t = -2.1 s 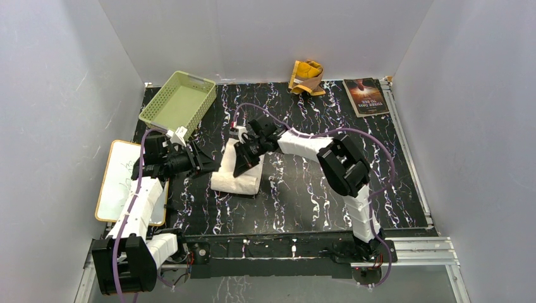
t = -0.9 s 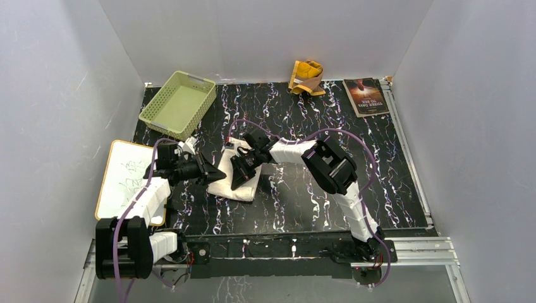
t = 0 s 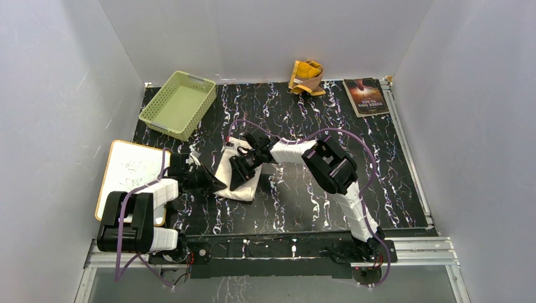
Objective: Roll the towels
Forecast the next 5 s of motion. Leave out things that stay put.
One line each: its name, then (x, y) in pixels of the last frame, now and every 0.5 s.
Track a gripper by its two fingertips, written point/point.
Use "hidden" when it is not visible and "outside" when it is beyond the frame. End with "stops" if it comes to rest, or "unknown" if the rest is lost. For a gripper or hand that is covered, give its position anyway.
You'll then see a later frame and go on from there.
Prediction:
white towel: (240, 170) (240, 169) (239, 169) (237, 171) (237, 170) (238, 168) (238, 168) (238, 168) (240, 175) (245, 186) (247, 189)
robot's left gripper: (224, 186)/(225, 185) (224, 186)/(225, 185) (224, 186)/(224, 186) (224, 187)/(224, 186) (224, 187)/(224, 186) (223, 187)/(224, 186) (223, 187)/(223, 187) (223, 187)/(223, 187) (216, 168)/(220, 166) (210, 160)/(215, 156) (214, 165)/(218, 163)
robot's right gripper: (231, 190)/(233, 188) (235, 171)/(238, 169) (226, 191)/(227, 191) (236, 202)/(236, 202) (256, 198)/(257, 197) (242, 213)/(247, 192) (238, 206)/(240, 187) (237, 198)/(237, 192) (242, 198)/(243, 196) (243, 201)/(244, 200) (248, 207)/(249, 207)

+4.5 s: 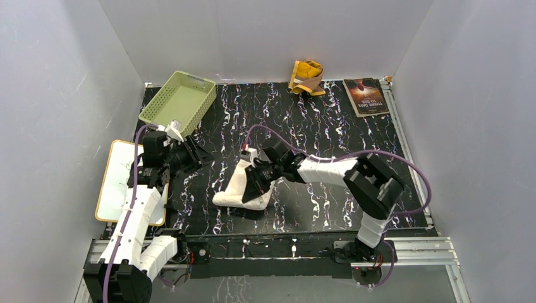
robot's left gripper: (210, 161)/(215, 157) (215, 167)/(218, 164) (229, 183)/(229, 183) (241, 200)/(242, 199) (242, 195)/(243, 195) (243, 195)/(244, 195) (243, 195)/(244, 195) (242, 194)/(243, 194) (238, 168)/(239, 167) (233, 176)/(235, 175) (236, 180)/(237, 179)
robot's right gripper: (243, 201)/(243, 200) (249, 207)/(250, 207) (253, 205)/(254, 206) (252, 204)/(253, 205) (251, 188)/(262, 187) (249, 217)/(254, 192) (255, 222)/(255, 200) (252, 221)/(253, 199) (259, 211)/(259, 209) (259, 207)/(260, 206) (261, 207)/(263, 206)

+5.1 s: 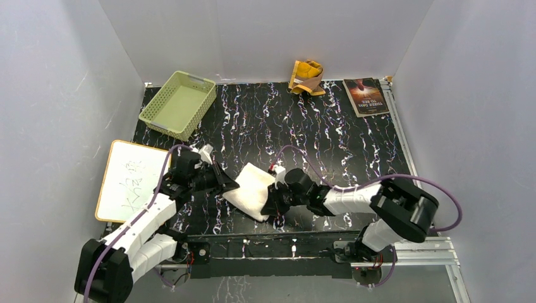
white towel: (251, 192) (251, 192) (251, 192) (252, 191) (252, 191) (258, 185) (261, 187) (264, 192) stops
robot's left gripper: (238, 185)/(239, 185) (244, 189)/(245, 188) (241, 196)/(242, 196) (242, 196)/(243, 195) (241, 194)/(242, 193) (220, 156)/(226, 153) (242, 169)/(246, 168) (258, 183)/(261, 182) (264, 187)/(267, 186) stops
robot's right gripper: (261, 211)/(262, 211) (258, 211)/(259, 211) (249, 197)/(257, 187) (246, 217)/(251, 202) (248, 210)/(249, 208) (258, 199)/(259, 198) (264, 196)/(265, 196) (266, 201)/(266, 201) (261, 187)/(270, 186) (262, 199)/(274, 185) (258, 214)/(268, 199)

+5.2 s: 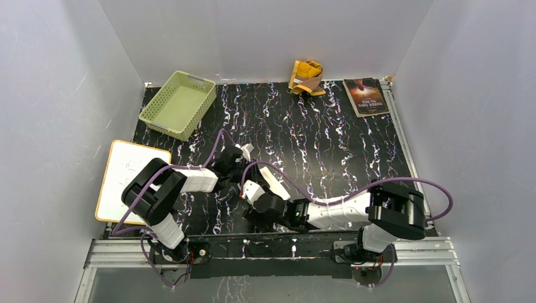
white towel: (265, 192) (250, 196) (244, 195) (241, 194) (240, 195) (243, 187) (251, 169) (261, 150) (263, 145) stops
robot's left gripper: (266, 187)/(268, 186) (255, 190)/(256, 189) (241, 190)/(241, 189) (240, 185)/(240, 184) (237, 186)/(237, 185) (234, 163)/(236, 160) (233, 147)/(237, 144) (239, 117)/(244, 115) (249, 119)/(250, 118) (251, 128)/(251, 128) (252, 132)/(253, 132)
robot's right gripper: (253, 217)/(263, 202) (254, 216)/(260, 205) (266, 194)/(271, 184) (253, 177)/(253, 176) (250, 191)/(251, 190) (249, 182)/(249, 181) (267, 143)/(268, 143) (268, 134)/(270, 133) (271, 109)/(289, 104) (263, 130)/(275, 126) (252, 135)/(263, 128)

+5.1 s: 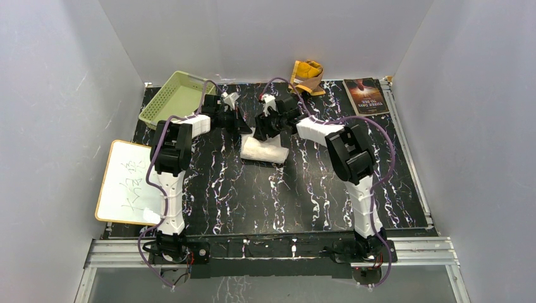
white towel: (263, 146) (256, 153) (252, 156) (252, 156) (251, 156) (249, 157) (245, 161) (242, 165) (243, 167) stops
robot's left gripper: (252, 132)/(252, 132) (251, 133)/(252, 133) (251, 134)/(252, 134) (250, 136)/(251, 136) (250, 136)/(251, 136) (250, 137)/(251, 137) (249, 138)/(250, 138) (232, 142)/(235, 140) (232, 159)/(234, 158) (243, 175)/(244, 175) (243, 177)/(243, 177)
robot's right gripper: (254, 138)/(262, 133) (244, 149)/(251, 143) (240, 153)/(248, 144) (242, 140)/(253, 129) (245, 164)/(252, 154) (242, 174)/(247, 166) (239, 178)/(240, 177) (240, 186)/(241, 186) stops

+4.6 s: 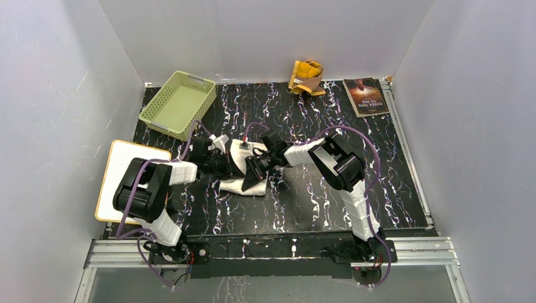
white towel: (245, 168) (247, 168) (248, 168) (248, 168) (249, 169) (247, 170) (247, 175) (247, 180) stops
robot's left gripper: (244, 176)/(245, 176) (243, 177)/(244, 177) (245, 176)/(246, 176) (246, 177)/(247, 176) (248, 177)/(249, 177) (246, 176)/(248, 176) (226, 147)/(232, 147) (238, 193)/(238, 193) (241, 193)/(241, 193) (242, 196)/(242, 195) (242, 201)/(243, 201)
robot's right gripper: (242, 190)/(243, 190) (242, 189)/(247, 184) (260, 184)/(270, 166) (256, 198)/(259, 175) (252, 197)/(252, 184) (246, 193)/(246, 191) (246, 203)/(246, 202) stops

